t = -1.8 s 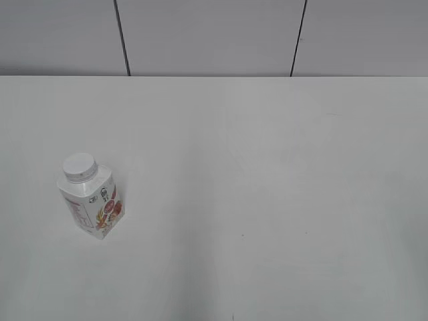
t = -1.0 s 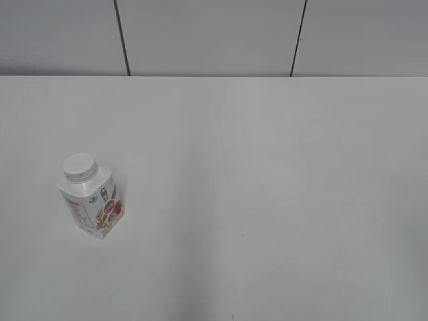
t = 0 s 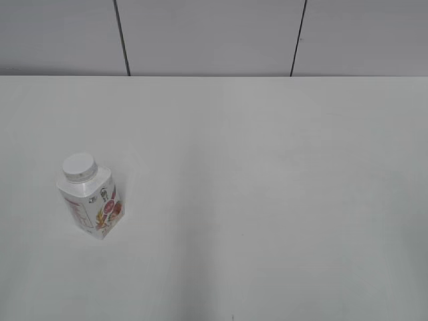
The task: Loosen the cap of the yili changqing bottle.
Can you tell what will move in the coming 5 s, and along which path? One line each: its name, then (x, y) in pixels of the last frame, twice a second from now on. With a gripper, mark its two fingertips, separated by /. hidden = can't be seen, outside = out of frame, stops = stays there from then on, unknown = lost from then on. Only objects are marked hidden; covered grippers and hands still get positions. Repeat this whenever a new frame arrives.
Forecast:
robot's left gripper: outside outside outside outside outside outside (4, 131)/(38, 143) outside/(20, 164) (42, 189)/(71, 210) (72, 207)/(94, 228) (93, 179)/(117, 198)

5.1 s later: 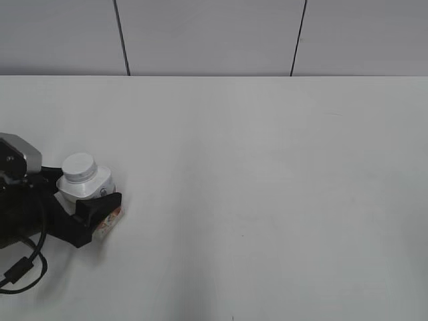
white yogurt bottle: (92, 199) (92, 199) (97, 206) (131, 207) (165, 207) (167, 214) (171, 217) stops
white bottle cap: (80, 166) (80, 166) (85, 173) (123, 173) (160, 174) (164, 181) (168, 183) stops
robot's left gripper: (95, 177)/(119, 196) (98, 186)/(121, 205) (106, 193)/(123, 209) (136, 191)/(146, 214) (175, 196)/(182, 221) (178, 205)/(183, 231) (183, 209)/(188, 235) stops
robot's right gripper: outside outside outside outside outside (400, 143)/(421, 113) (275, 138)/(289, 108) (182, 139)/(203, 115) (159, 175)/(183, 149) (156, 196)/(182, 173) (149, 190)/(176, 167)

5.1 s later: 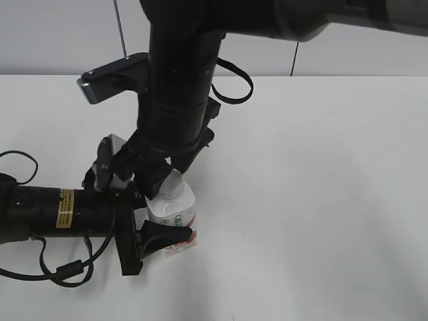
robot's right gripper: (149, 191)/(176, 169) (152, 195)/(179, 172) (154, 192)/(180, 169) (154, 192)/(180, 169) (161, 198)/(182, 179) (165, 200)/(181, 179) (170, 197)/(167, 172) (168, 192)/(161, 167) (166, 196)/(164, 160) (155, 186)/(182, 156) (150, 186)/(188, 165)

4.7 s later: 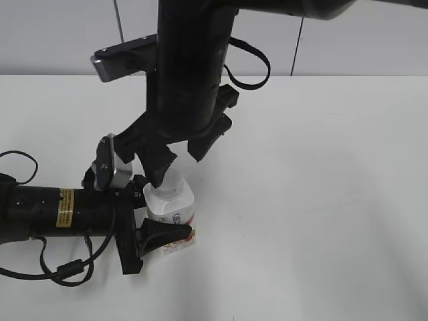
robot's right gripper: (155, 180)/(191, 157) (144, 180)/(182, 160) (145, 184)/(182, 164) (148, 182)/(179, 166) (151, 189)/(181, 173) (155, 189)/(177, 173) (167, 192)/(165, 167) (168, 186)/(162, 170) (165, 181)/(161, 160) (157, 179)/(187, 151) (151, 187)/(187, 164)

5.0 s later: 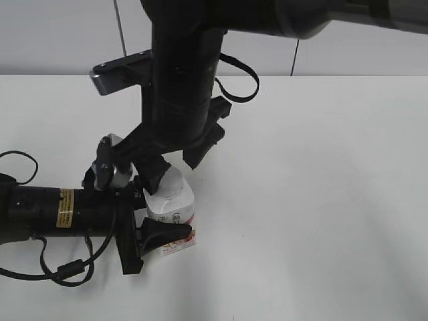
white yogurt bottle: (171, 215) (171, 215) (171, 215) (171, 215) (171, 215) (172, 217) (172, 217) (172, 217) (170, 213) (162, 203) (154, 189)
white bottle cap: (167, 181) (167, 181) (167, 181) (167, 181) (167, 181) (169, 184) (169, 180) (172, 171) (197, 147) (261, 127) (300, 150)
robot's left gripper: (184, 208)/(188, 231) (184, 208)/(188, 231) (184, 208)/(188, 231) (184, 208)/(188, 231) (184, 209)/(188, 232) (184, 210)/(189, 234) (184, 210)/(189, 234) (185, 210)/(189, 234) (185, 210)/(189, 234) (171, 192)/(178, 213) (167, 182)/(175, 201)
robot's right gripper: (151, 187)/(187, 164) (154, 181)/(187, 162) (151, 186)/(183, 168) (153, 191)/(184, 172) (158, 194)/(177, 175) (175, 197)/(165, 174) (176, 197)/(164, 174) (179, 183)/(166, 159) (189, 168)/(191, 145) (256, 118)/(266, 103) (288, 158)/(305, 148)

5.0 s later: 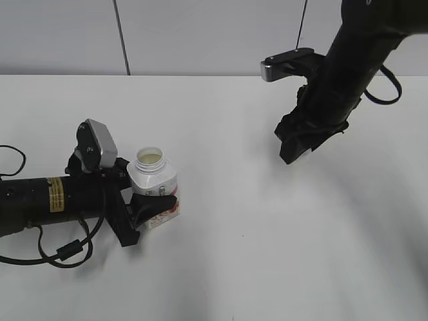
white yogurt bottle: (154, 189) (152, 186) (151, 183) (151, 185) (147, 180) (141, 175) stops
white bottle cap: (300, 150) (293, 170) (288, 189) stops
robot's left gripper: (167, 182)/(175, 201) (162, 174)/(173, 192) (162, 174)/(173, 192) (159, 177)/(173, 202) (115, 173)/(132, 195) (82, 140)/(105, 162) (32, 133)/(64, 146) outside/(12, 126) outside/(12, 81) outside outside
robot's right gripper: (288, 158)/(305, 148) (281, 182)/(303, 180) (275, 183)/(307, 181) (271, 170)/(304, 168) (269, 143)/(303, 140) (267, 113)/(300, 109) (277, 86)/(310, 79) (307, 65)/(343, 51) (334, 59)/(371, 49) (384, 32)/(424, 25) (420, 27)/outside

